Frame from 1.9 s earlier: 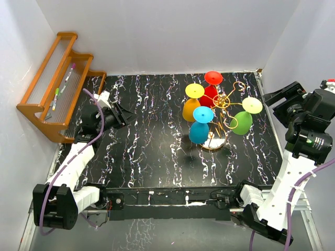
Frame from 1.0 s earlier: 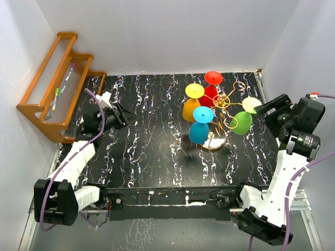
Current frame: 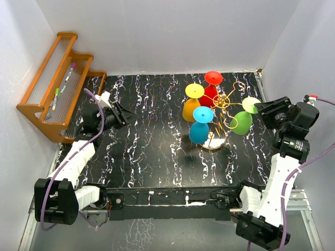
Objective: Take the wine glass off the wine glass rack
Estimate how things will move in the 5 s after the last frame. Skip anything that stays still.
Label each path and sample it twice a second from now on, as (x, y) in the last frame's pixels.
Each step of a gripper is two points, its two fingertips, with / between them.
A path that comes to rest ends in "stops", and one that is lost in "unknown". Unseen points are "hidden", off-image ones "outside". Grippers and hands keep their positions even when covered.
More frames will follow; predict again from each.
green wine glass: (245, 117) (251, 117) (248, 116) (242, 111) (246, 117) (257, 111) (240, 77) (172, 88) (154, 104) (149, 114) (141, 116)
robot's left gripper: (134, 118)/(139, 115) (134, 118)/(138, 115) (134, 118)/(138, 115) (134, 118)/(138, 114) (134, 117)/(138, 114) (134, 117)/(138, 114) (133, 118)/(138, 115) (122, 113)/(129, 109) (118, 129)/(123, 123) (128, 139)/(130, 130) (130, 140)/(131, 130)
robot's right gripper: (257, 104)/(260, 110) (258, 103)/(259, 104) (253, 103)/(254, 104) (249, 100)/(249, 100) (248, 105)/(249, 105) (261, 105)/(262, 106) (249, 63)/(249, 64) (142, 75)/(143, 75) (151, 119)/(152, 118) (146, 139)/(146, 137) (136, 144)/(136, 143)

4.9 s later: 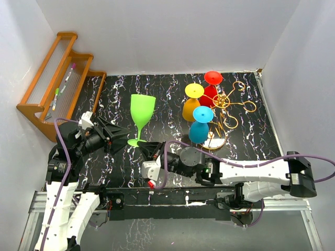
green wine glass: (141, 116) (140, 115) (140, 121) (140, 127) (137, 127) (138, 127) (140, 127) (140, 126) (132, 120) (125, 116) (117, 123)
robot's left gripper: (130, 140)/(131, 130) (130, 138)/(131, 133) (132, 137)/(132, 137) (131, 137)/(131, 137) (130, 136)/(130, 136) (130, 133)/(130, 133) (130, 131)/(130, 131) (130, 133)/(130, 132) (117, 135)/(120, 131) (95, 140)/(101, 135) (92, 142)/(97, 137)
robot's right gripper: (137, 144)/(137, 143) (132, 142)/(132, 141) (131, 148)/(132, 147) (141, 151)/(146, 138) (151, 131)/(161, 119) (138, 91)/(147, 80) (145, 118)/(152, 111) (147, 115)/(148, 114) (145, 110)/(146, 110) (132, 106)/(133, 105) (122, 118)/(123, 117)

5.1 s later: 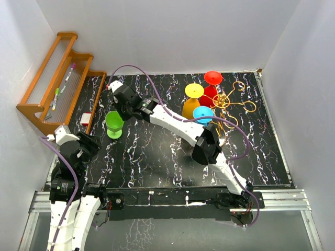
green wine glass: (115, 124) (112, 122) (108, 117) stops
robot's left gripper: (92, 141)/(97, 136) (92, 141)/(98, 136) (92, 141)/(98, 136) (95, 139)/(101, 134) (134, 91)/(139, 87) (179, 61)/(184, 58) (197, 70)/(202, 67) (201, 71)/(206, 69) (204, 77)/(209, 75) (207, 78)/(209, 77) (208, 76)/(209, 76)
robot's right gripper: (121, 115)/(122, 115) (119, 114)/(120, 113) (114, 113)/(121, 109) (122, 86)/(135, 79) (187, 97)/(199, 93) (206, 106)/(216, 102) (205, 108)/(215, 104) (206, 108)/(215, 105) (207, 108)/(216, 105) (208, 109)/(218, 105) (210, 108)/(219, 105)

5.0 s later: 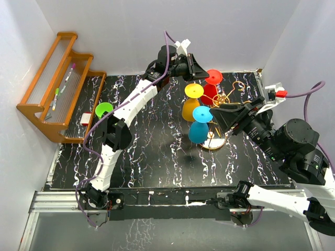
red wine glass: (210, 87) (210, 85) (210, 84) (211, 85) (214, 88) (219, 86) (220, 80) (204, 74) (167, 87) (132, 102) (136, 122)
robot's left gripper: (208, 76)/(209, 76) (207, 75)/(208, 75) (208, 75)/(209, 75) (209, 76)/(210, 76) (213, 79)/(214, 79) (217, 75)/(218, 75) (218, 71)/(218, 71) (201, 63)/(202, 63) (157, 52)/(157, 52) (127, 109)/(127, 110) (133, 127)/(133, 128)
robot's right gripper: (210, 108)/(219, 105) (210, 108)/(219, 105) (210, 107)/(219, 104) (208, 107)/(217, 104) (206, 107)/(215, 103) (206, 107)/(215, 103) (207, 108)/(216, 104) (204, 109)/(213, 105) (182, 115)/(191, 107) (160, 136)/(165, 123) (148, 143)/(150, 131)

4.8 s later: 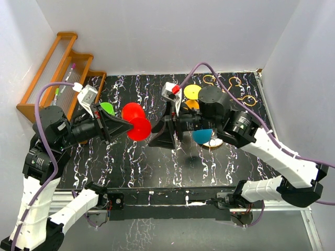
red wine glass: (136, 121) (136, 123) (146, 119) (151, 117) (146, 120) (141, 126) (130, 138) (120, 148) stops
robot's left gripper: (133, 125)/(133, 125) (133, 131)/(134, 132) (127, 124)/(131, 125) (126, 146)/(130, 140) (130, 150)/(133, 142) (135, 146)/(135, 145) (118, 152)/(118, 151) (103, 160)/(103, 160) stops
robot's right gripper: (148, 143)/(151, 131) (144, 142)/(146, 132) (143, 132)/(143, 131) (146, 150)/(146, 149) (141, 143)/(142, 142) (140, 147)/(140, 146) (153, 154)/(159, 143) (165, 104)/(166, 103) (135, 121)/(137, 113) (131, 133)/(133, 126) (126, 133)/(126, 132)

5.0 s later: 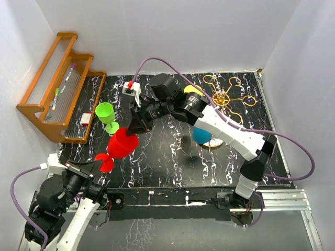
red wine glass: (119, 147) (115, 130) (121, 118) (128, 112) stops
robot's left gripper: (101, 160)/(101, 159) (83, 156)/(88, 150) (75, 127)/(84, 120) (101, 101)/(117, 94) (100, 92)/(117, 84) (99, 90)/(113, 81) (114, 92)/(123, 85) (155, 92)/(163, 88) (170, 97)/(178, 93) (182, 93)/(189, 89) (188, 88)/(189, 88)
robot's right gripper: (126, 133)/(126, 132) (125, 120)/(125, 119) (130, 107)/(131, 106) (135, 106)/(136, 106) (135, 107)/(137, 106) (135, 107)/(142, 104) (158, 83)/(170, 75) (190, 106)/(198, 101) (198, 106)/(206, 101) (201, 106)/(209, 102) (203, 105)/(212, 101)

